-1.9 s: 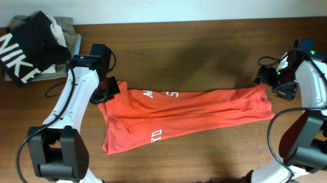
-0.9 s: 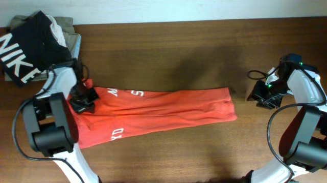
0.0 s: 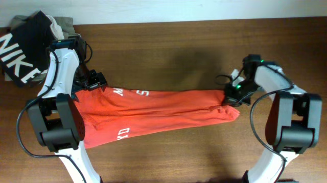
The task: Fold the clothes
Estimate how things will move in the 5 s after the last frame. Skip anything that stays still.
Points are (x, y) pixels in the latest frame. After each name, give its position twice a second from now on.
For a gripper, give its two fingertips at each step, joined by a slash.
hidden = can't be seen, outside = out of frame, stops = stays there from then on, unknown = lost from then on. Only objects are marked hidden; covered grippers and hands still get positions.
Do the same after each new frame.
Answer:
red t-shirt with white lettering: (143, 112) (141, 112) (139, 113) (138, 113) (153, 111) (168, 109) (177, 108) (142, 106) (145, 108) (158, 110) (163, 110)
robot's left gripper: (81, 101)/(104, 92) (81, 101)/(104, 91) (81, 101)/(104, 91) (81, 102)/(104, 93) (81, 102)/(104, 92) (103, 105)/(123, 96) (136, 112)/(150, 102) (108, 109)/(108, 109) (140, 95)/(140, 95) (162, 101)/(172, 100) (143, 82)/(169, 85)
robot's right gripper: (223, 105)/(223, 105) (176, 93)/(176, 93) (153, 102)/(169, 101) (173, 125)/(174, 125) (187, 109)/(195, 109) (217, 101)/(238, 109) (217, 101)/(238, 109) (219, 95)/(239, 104) (234, 84)/(253, 94) stops

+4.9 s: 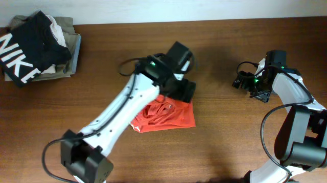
red t-shirt with white lettering: (163, 110) (159, 109) (168, 107) (172, 106) (171, 105) (174, 105) (177, 104) stops
robot's left gripper: (169, 90)/(192, 96) (159, 93)/(166, 93) (196, 78)/(196, 78) (119, 78)/(145, 75) (152, 111)/(165, 113) (179, 102)/(179, 102) (200, 88)/(202, 88) (166, 73)/(192, 81) (148, 118)/(172, 119) (159, 121)/(163, 121) (182, 95)/(182, 95)

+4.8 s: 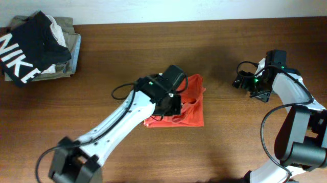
red t-shirt with white lettering: (178, 103) (179, 102) (177, 106) (180, 104) (183, 102) (186, 101) (188, 100) (189, 99) (188, 98) (181, 96) (149, 89)
robot's left gripper: (169, 112)/(169, 112) (198, 113)/(198, 113) (174, 78)/(195, 82) (191, 81)/(203, 87) (186, 82)/(205, 90) (204, 73)/(205, 73) (194, 74)/(206, 78) (205, 94)/(216, 97) (206, 99)/(214, 101) (204, 99)/(204, 99) (161, 78)/(173, 79)

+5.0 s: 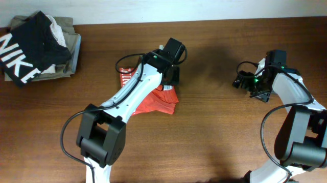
red t-shirt with white lettering: (149, 89) (149, 89) (150, 89) (150, 89) (150, 89) (150, 89) (150, 89) (150, 89) (163, 85) (171, 85) (169, 83)
robot's left gripper: (161, 78)/(173, 79) (164, 88)/(173, 88) (166, 69)/(190, 73) (91, 82)/(115, 73) (102, 101)/(124, 93) (102, 100)/(124, 93) (102, 100)/(124, 92) (102, 100)/(124, 92) (102, 99)/(124, 91) (131, 93)/(154, 89) (148, 93)/(165, 85)
robot's right gripper: (234, 84)/(253, 94) (234, 84)/(253, 94) (234, 82)/(253, 92) (172, 82)/(185, 83) (162, 91)/(171, 91) (171, 86)/(171, 86) (168, 88)/(173, 89) (171, 86)/(172, 86) (198, 74)/(198, 75) (239, 44)/(261, 55) (252, 45)/(273, 57)

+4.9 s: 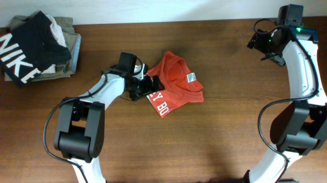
red t-shirt with white lettering: (171, 85) (160, 74) (85, 36) (57, 37) (40, 47) (34, 52) stops
robot's left gripper: (146, 96)/(164, 89) (142, 81)/(144, 80) (63, 37)/(66, 37) (10, 48)/(13, 47) (14, 42)/(15, 42) (18, 31)/(21, 30) (22, 43)/(30, 40) (37, 45)/(66, 46) (56, 140)/(103, 148) (80, 112)/(107, 111) (82, 118)/(108, 114)

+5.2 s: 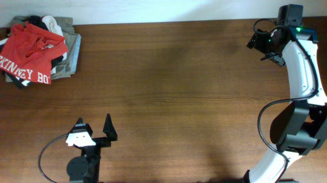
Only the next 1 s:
robot's right gripper: (252, 45)/(273, 57) (270, 22)/(297, 38) (234, 98)/(257, 100)

